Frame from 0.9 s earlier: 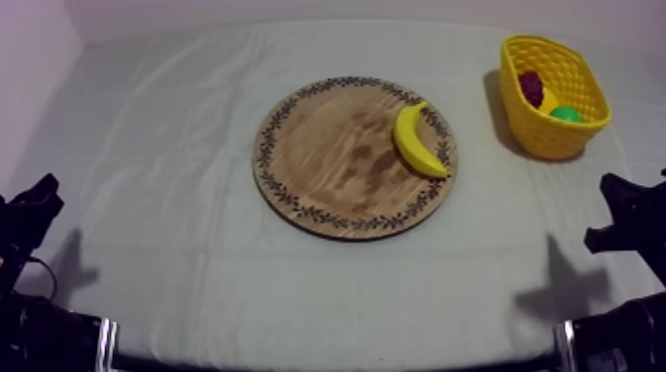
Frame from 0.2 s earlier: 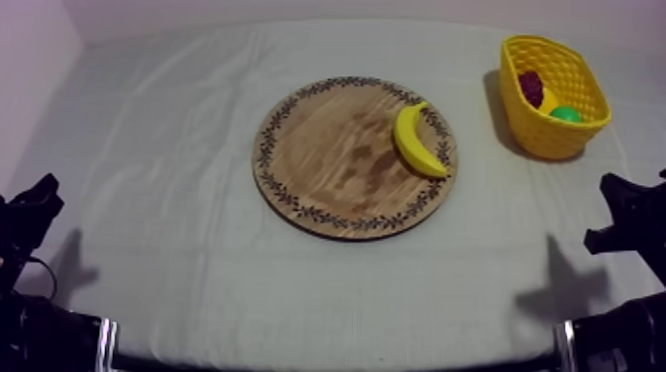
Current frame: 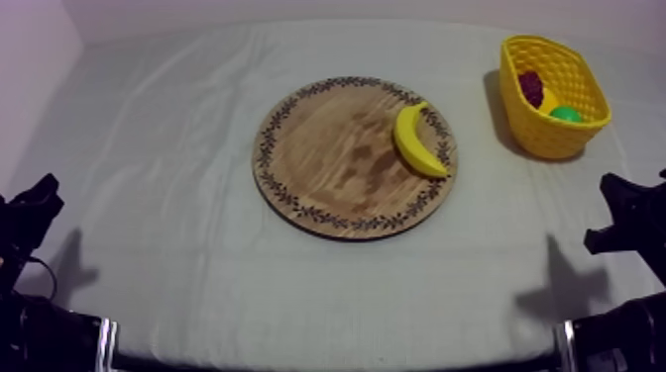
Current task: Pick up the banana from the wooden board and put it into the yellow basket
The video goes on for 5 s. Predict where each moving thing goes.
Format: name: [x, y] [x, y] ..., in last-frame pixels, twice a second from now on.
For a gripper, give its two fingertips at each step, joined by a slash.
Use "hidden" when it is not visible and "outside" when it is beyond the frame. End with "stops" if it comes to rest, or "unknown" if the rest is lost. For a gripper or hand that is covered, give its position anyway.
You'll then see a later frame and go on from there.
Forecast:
robot's right gripper: [613, 191]/[613, 191] [618, 171]/[619, 171] [636, 51]/[637, 51] outside [517, 6]/[518, 6] [481, 71]/[483, 70] [462, 96]/[503, 69] [442, 123]/[494, 84] [413, 154]/[464, 118] [390, 168]/[438, 134] [401, 155]/[424, 139]

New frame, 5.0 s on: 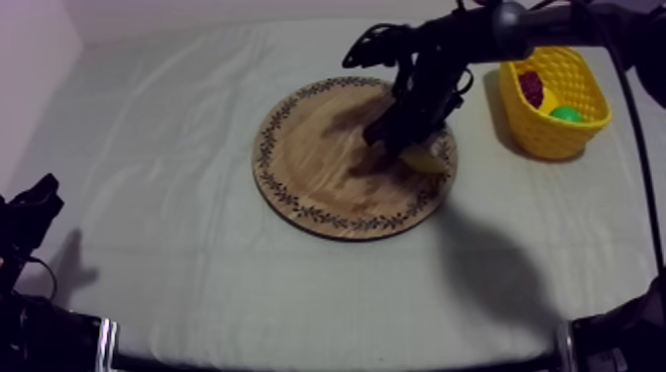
yellow banana: [411, 145] [430, 111] [538, 27] [543, 48] [539, 71] [527, 87] stops
robot's right gripper: [401, 155]/[424, 139] [421, 126]/[441, 113] [527, 36]/[549, 27] [543, 63]/[564, 55] [537, 81]/[557, 75] [533, 82]/[560, 74] [564, 98]/[566, 98] [595, 156]/[596, 156] [598, 208]/[599, 207] [606, 195]/[607, 195] [601, 184]/[602, 184]

